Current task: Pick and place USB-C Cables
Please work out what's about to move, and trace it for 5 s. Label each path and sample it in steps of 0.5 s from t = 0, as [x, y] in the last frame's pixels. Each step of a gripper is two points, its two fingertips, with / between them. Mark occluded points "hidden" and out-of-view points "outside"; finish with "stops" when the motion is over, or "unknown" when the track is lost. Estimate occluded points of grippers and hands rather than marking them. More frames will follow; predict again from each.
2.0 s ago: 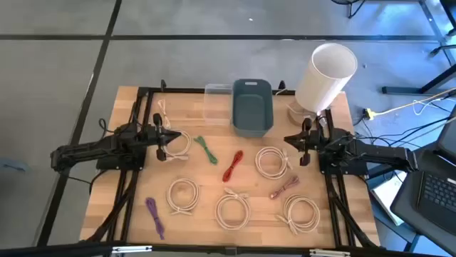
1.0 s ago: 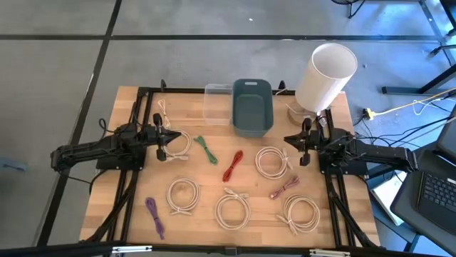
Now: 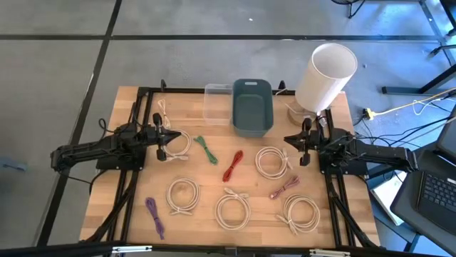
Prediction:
robot's left gripper: [181, 134]/[181, 134] [180, 131]/[181, 131] [178, 122]/[178, 122] [175, 118]/[175, 119] [181, 132]/[181, 133] [195, 157]/[195, 158] [172, 129]/[172, 129] [164, 116]/[166, 116] [162, 112]/[168, 113] [161, 117]/[166, 118] [167, 116]/[167, 117]
robot's right gripper: [284, 139]/[284, 138] [284, 139]/[284, 138] [289, 133]/[289, 132] [291, 133]/[290, 132] [291, 152]/[290, 151] [282, 174]/[282, 173] [285, 156]/[285, 154] [282, 146]/[282, 145] [282, 149]/[282, 148] stops

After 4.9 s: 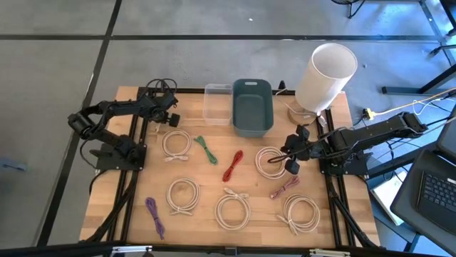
white bundled cable: [161, 116] [196, 84] [217, 83] [219, 95] [219, 104] [219, 107] stops
robot's left gripper: [162, 118]/[162, 118] [197, 88]/[197, 88] [218, 87]/[218, 87] [220, 101]/[220, 101] [219, 105]/[220, 105] [219, 104]/[222, 106] [225, 88]/[228, 91] [199, 131]/[199, 138] [172, 177]/[177, 181] [168, 202]/[174, 203] [165, 208]/[168, 209]

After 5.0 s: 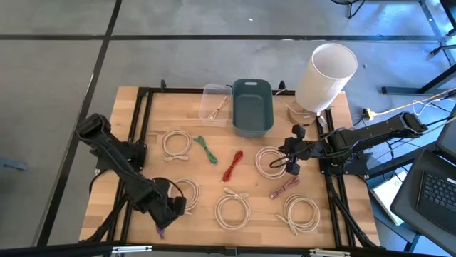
robot's left gripper: [165, 208]/[168, 209] [166, 212]/[166, 212] [165, 221]/[165, 222] [169, 252]/[169, 252] [152, 211]/[152, 211] [149, 211]/[149, 211] [154, 218]/[154, 218] [152, 219]/[151, 219] [160, 212]/[155, 216] [160, 216]/[153, 223] [160, 214]/[153, 220]
robot's right gripper: [278, 150]/[278, 149] [278, 150]/[278, 149] [276, 156]/[276, 155] [277, 175]/[277, 174] [277, 189]/[277, 187] [277, 189]/[276, 187] [273, 180]/[272, 179] [270, 173]/[270, 171] [268, 167]/[268, 166] stops

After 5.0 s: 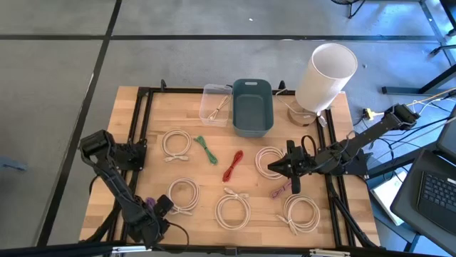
purple bundled cable: [155, 217] hidden hidden hidden [214, 73] [215, 87] [217, 97] [218, 103] [218, 108] stops
robot's left gripper: [160, 214]/[153, 220] [153, 217]/[152, 218] [199, 170]/[199, 171] [223, 75]/[224, 76] [215, 68]/[215, 68] [218, 85]/[219, 85] [218, 96]/[218, 97] [218, 103]/[219, 103] [219, 109]/[219, 109] [218, 110]/[221, 112] [218, 102]/[224, 106]
robot's right gripper: [268, 168]/[268, 167] [268, 168]/[268, 167] [268, 169]/[268, 168] [270, 178]/[270, 176] [273, 177]/[273, 176] [273, 177]/[273, 176] [274, 178]/[274, 177] stops

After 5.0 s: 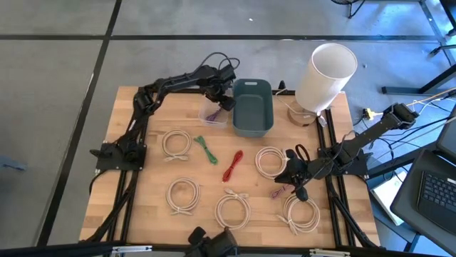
green bundled cable: [206, 150] [206, 150] [206, 150] hidden [206, 150] [206, 150] [206, 150] [209, 145] [214, 138] [219, 131] [213, 91]
robot's left gripper: [218, 102]/[224, 106] [204, 113]/[209, 119] [207, 137]/[207, 147] [210, 149]/[205, 156] [189, 147]/[187, 152] [203, 148]/[201, 153] [207, 147]/[204, 150] [207, 147]/[204, 151] [208, 147]/[208, 147] [218, 133]/[218, 134] [216, 87]/[216, 87]

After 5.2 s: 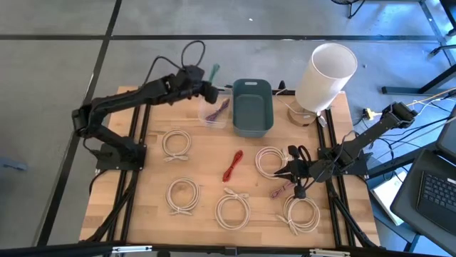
green bundled cable: [209, 80] [215, 93] [216, 100] [217, 104] [217, 102] [217, 99] [217, 106] [217, 109] stops
robot's left gripper: [211, 83]/[211, 84] [214, 95]/[215, 95] [215, 103]/[216, 103] [215, 106]/[215, 107] [214, 106]/[214, 106] [214, 103]/[215, 103] [216, 111]/[216, 111] [216, 112]/[217, 113] [214, 111]/[218, 114] [215, 102]/[220, 106] [220, 120]/[224, 125]

